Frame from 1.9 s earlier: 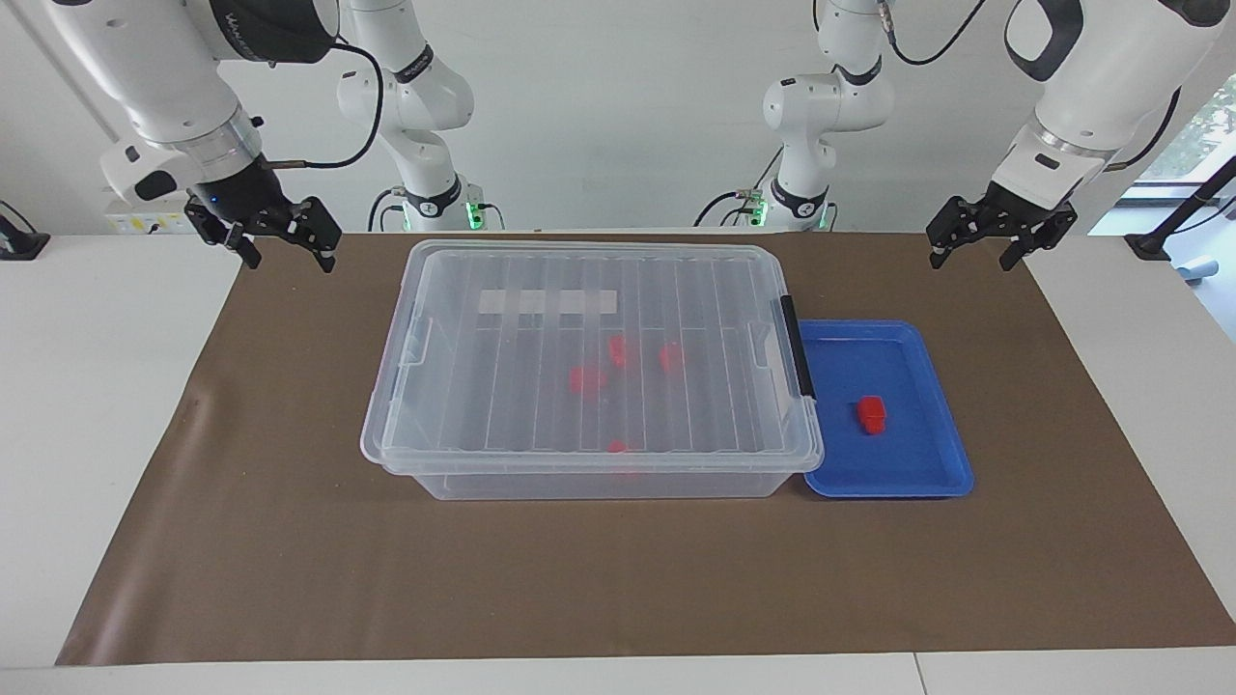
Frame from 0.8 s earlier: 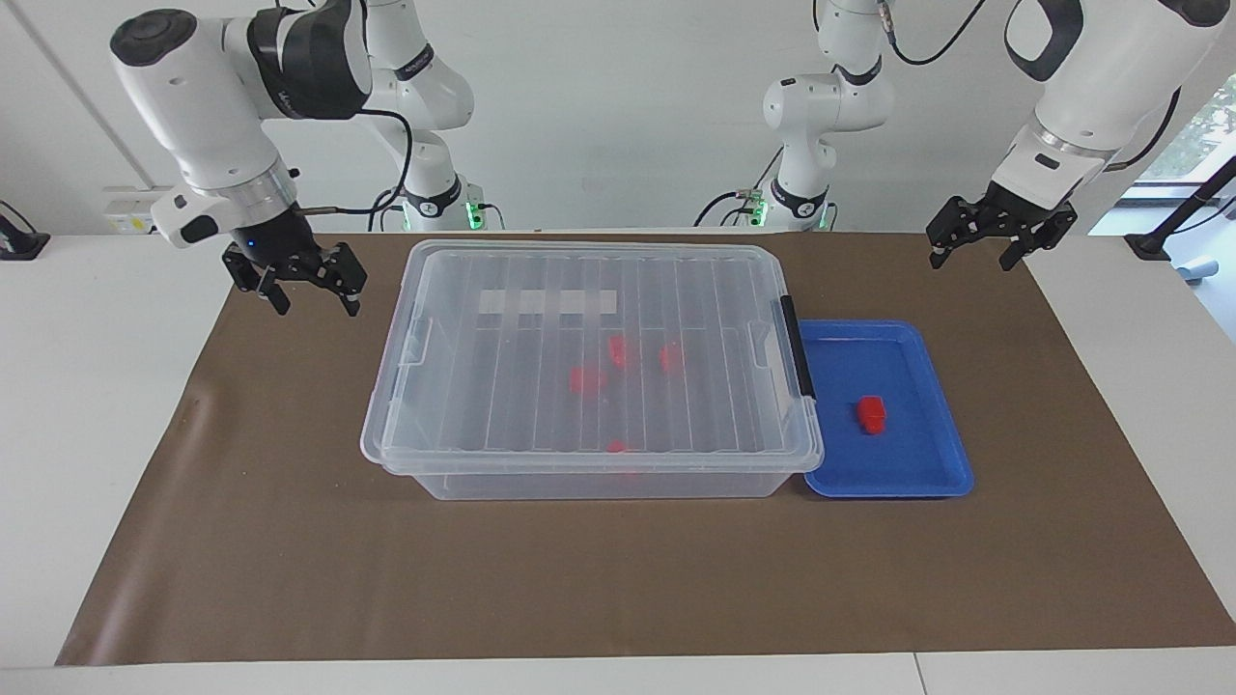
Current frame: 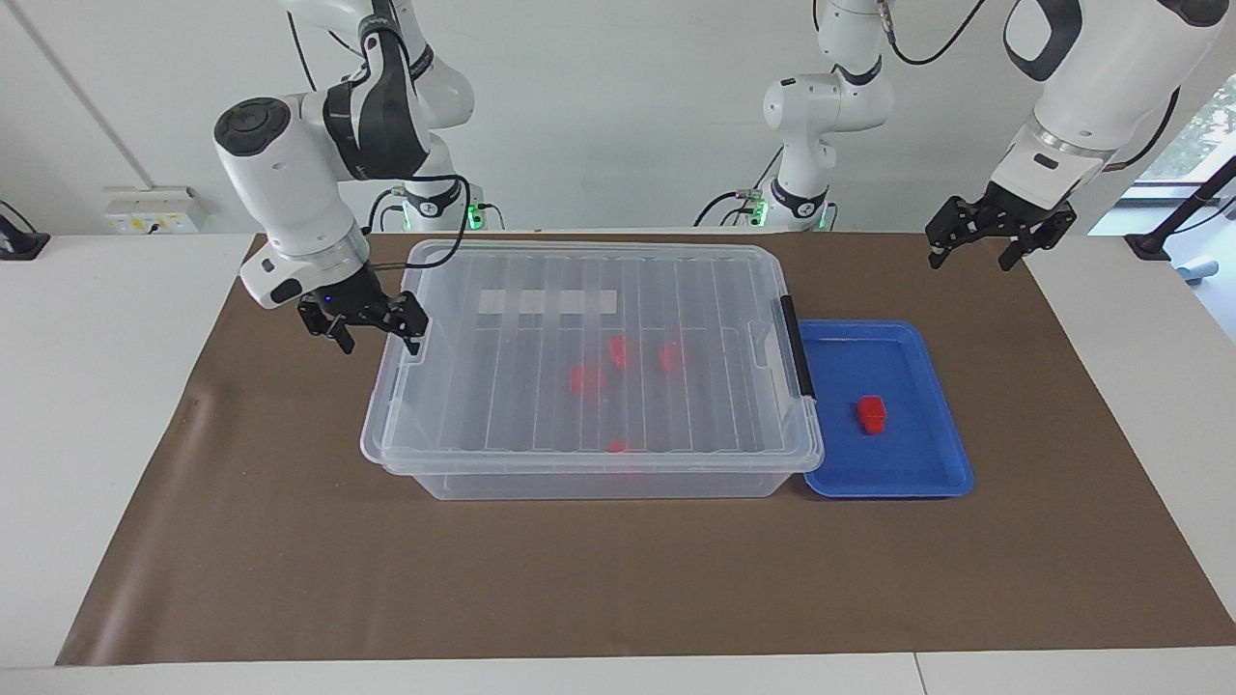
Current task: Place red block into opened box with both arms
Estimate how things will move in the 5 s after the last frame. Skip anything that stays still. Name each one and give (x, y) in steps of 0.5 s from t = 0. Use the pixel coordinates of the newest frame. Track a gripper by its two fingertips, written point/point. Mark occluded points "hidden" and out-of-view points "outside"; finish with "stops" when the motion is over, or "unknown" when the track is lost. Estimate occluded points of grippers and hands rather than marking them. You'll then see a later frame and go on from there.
clear plastic box lid: (593, 355) (592, 355) (577, 354) (548, 353) (495, 353) (484, 353) (460, 351) (442, 351) stops
red block: (871, 413) (871, 413) (871, 413) (871, 413) (871, 413) (871, 413) (883, 403) (907, 348) (846, 335) (721, 372) (716, 396)
robot's left gripper: (941, 261)/(1006, 262) (933, 284)/(998, 285) (890, 332)/(949, 335) (862, 373)/(916, 375) (853, 403)/(904, 404) (861, 413)/(886, 412) (874, 402)/(893, 400) (899, 339)/(921, 339) (784, 331)/(806, 333) (710, 372)/(731, 372) (698, 408)/(718, 407)
robot's right gripper: (352, 349)/(413, 350) (359, 353)/(418, 353) (333, 354)/(392, 351) (301, 355)/(362, 349) (250, 353)/(311, 344) (232, 351)/(294, 341) (208, 347)/(271, 337) (200, 346)/(264, 336) (194, 346)/(259, 335) (193, 306)/(265, 295) (210, 276)/(283, 268)

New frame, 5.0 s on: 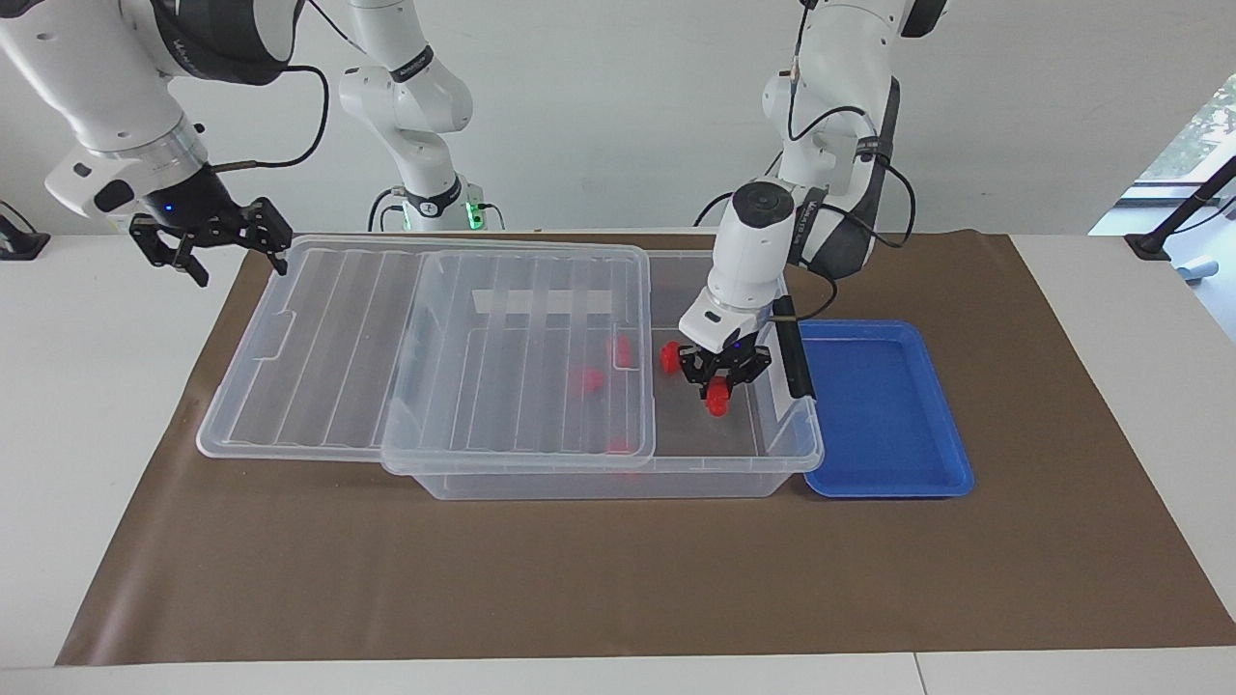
clear plastic box lid: (442, 351) (442, 351) (442, 351) (442, 351) (442, 351) (442, 351) (444, 352) (454, 353) (477, 353) (516, 355) (548, 355)
red block: (717, 396) (703, 414) stops
robot's left gripper: (699, 407)/(718, 407) (689, 416)/(710, 416) (680, 410)/(733, 410) (706, 361)/(764, 357) (765, 335)/(825, 329) (863, 328)/(924, 324) (889, 308)/(952, 305) (914, 296)/(978, 294) (949, 261)/(1013, 263) (945, 254)/(1009, 255) (939, 252)/(1005, 253)
robot's right gripper: (210, 276)/(283, 268) (215, 275)/(287, 268) (215, 275)/(287, 268) (215, 276)/(287, 268) (223, 288)/(271, 280) (212, 315)/(213, 315) (231, 341)/(232, 341) (253, 348)/(253, 348) (272, 351)/(272, 351) (318, 354)/(318, 354) (343, 354)/(343, 354)

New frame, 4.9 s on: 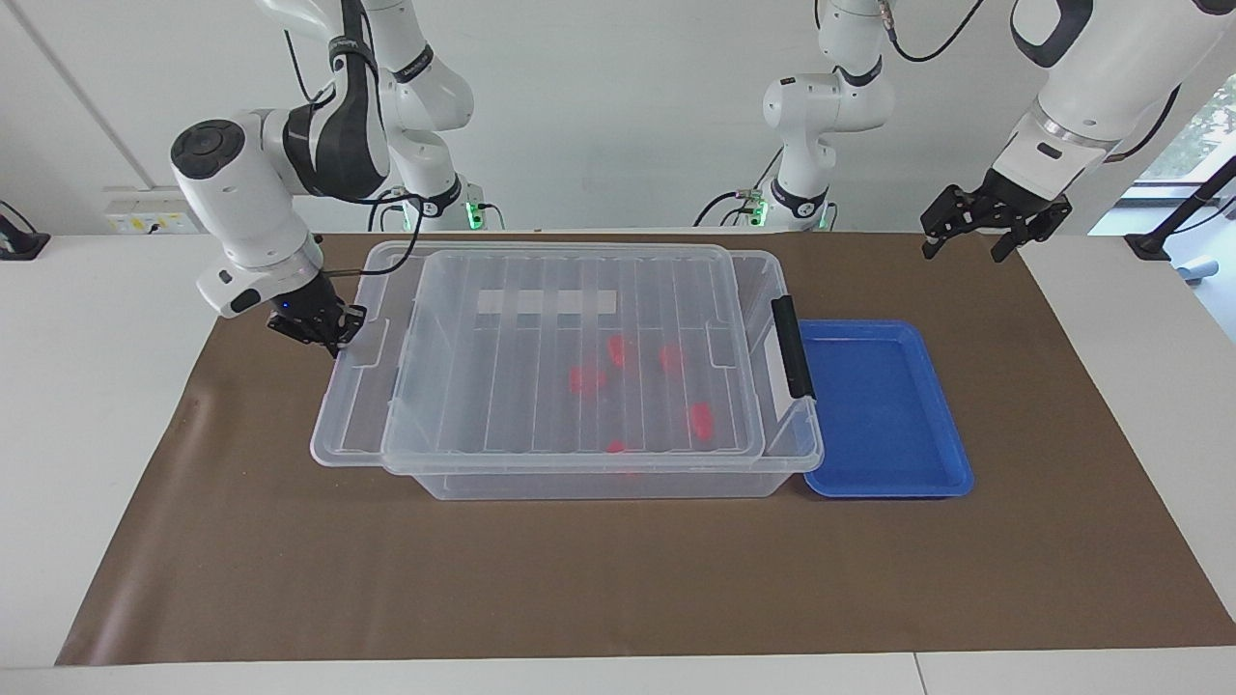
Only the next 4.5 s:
clear plastic box lid: (543, 355) (569, 355) (578, 355) (581, 355) (581, 355) (589, 355) stops
robot's right gripper: (340, 354)/(341, 354) (365, 352)/(366, 352) (374, 351)/(374, 351) (376, 351)/(377, 351) (376, 351)/(377, 351) (380, 351)/(380, 351) (386, 350)/(386, 350) (386, 349)/(386, 349) (356, 312)/(356, 312) (309, 258)/(320, 259)

